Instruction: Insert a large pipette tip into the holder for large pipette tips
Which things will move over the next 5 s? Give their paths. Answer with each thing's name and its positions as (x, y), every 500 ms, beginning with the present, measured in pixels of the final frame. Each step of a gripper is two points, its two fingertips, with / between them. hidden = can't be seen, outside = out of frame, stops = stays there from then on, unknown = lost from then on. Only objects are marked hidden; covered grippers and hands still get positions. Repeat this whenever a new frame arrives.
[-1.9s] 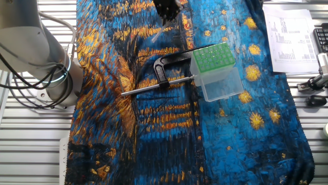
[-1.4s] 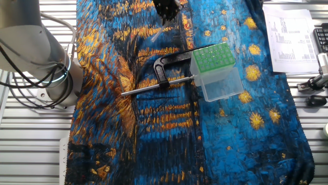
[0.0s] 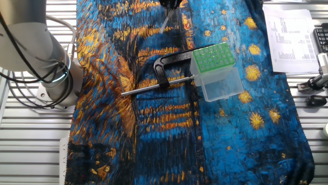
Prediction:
gripper: (168, 16)/(170, 16) (169, 13)/(173, 14) (170, 17)/(174, 18) (168, 24)/(173, 25) (165, 27)/(170, 27) (164, 28)/(169, 29) (163, 31)/(168, 32) (161, 33)/(165, 34) stops

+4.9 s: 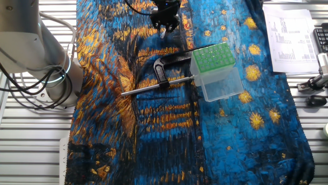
large clear pipette tip: (168, 27) (166, 27) (165, 27) (164, 25) (164, 21) (166, 18) (169, 16) (172, 15) (177, 15) (181, 15) (183, 17)
gripper: (160, 34)/(165, 36) (160, 35)/(164, 36) (161, 35)/(163, 35) (161, 32)/(164, 33) (162, 28)/(164, 29) (165, 25)/(167, 26) (168, 23)/(170, 24) (168, 24)/(171, 24) (170, 23)/(172, 23) (180, 24)/(183, 24) (181, 26)/(184, 26)

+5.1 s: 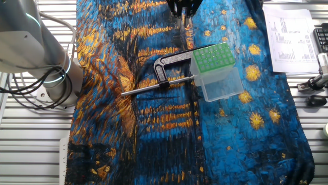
large clear pipette tip: (183, 17) (187, 15) (197, 17) (204, 18) (207, 18) (217, 21) (219, 30) (220, 33) (223, 39) (225, 47) (226, 52)
gripper: (182, 26)/(185, 26) (185, 24)/(188, 24) (199, 23)/(202, 23) (203, 25)/(206, 25) (206, 25)/(209, 24) (217, 28)/(221, 28) (219, 38)/(222, 37) (218, 39)/(222, 39) (220, 42)/(223, 42) (225, 55)/(229, 55) (224, 55)/(227, 55)

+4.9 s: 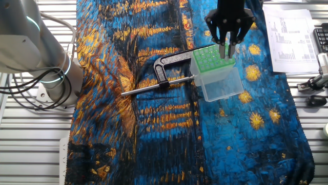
large clear pipette tip: (227, 52) (225, 52) (223, 53) (222, 55) (221, 57) (220, 59) (218, 59) (217, 58) (216, 58) stops
gripper: (224, 55)/(227, 55) (223, 55)/(227, 55) (222, 57)/(226, 57) (220, 60)/(224, 60) (219, 62)/(223, 62) (219, 62)/(223, 62) (218, 62)/(221, 62) (217, 60)/(220, 60) (217, 59)/(220, 59) (214, 61)/(218, 60) (214, 61)/(217, 61)

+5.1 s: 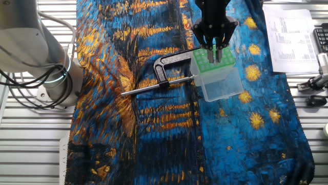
large clear pipette tip: (214, 60) (213, 58) (212, 57) (211, 56) (211, 55) (210, 54) (210, 53) (210, 52) (209, 51) (208, 49) (207, 48)
gripper: (214, 61)/(217, 61) (213, 59)/(217, 59) (213, 57)/(216, 57) (212, 57)/(215, 57) (211, 55)/(214, 55) (210, 53)/(213, 53) (210, 53)/(213, 52) (210, 51)/(213, 51) (209, 50)/(212, 50) (208, 48)/(211, 48) (207, 46)/(211, 46)

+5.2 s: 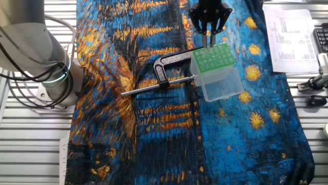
large clear pipette tip: (207, 48) (203, 54) stops
gripper: (207, 46)/(211, 45) (205, 44)/(211, 44) (208, 41)/(215, 41) (221, 39)/(221, 39) (227, 43)/(227, 43) (233, 52)/(233, 52) (234, 65)/(234, 65) (232, 73)/(232, 73) (225, 81)/(225, 81) (225, 82)/(225, 82) (223, 83)/(223, 83)

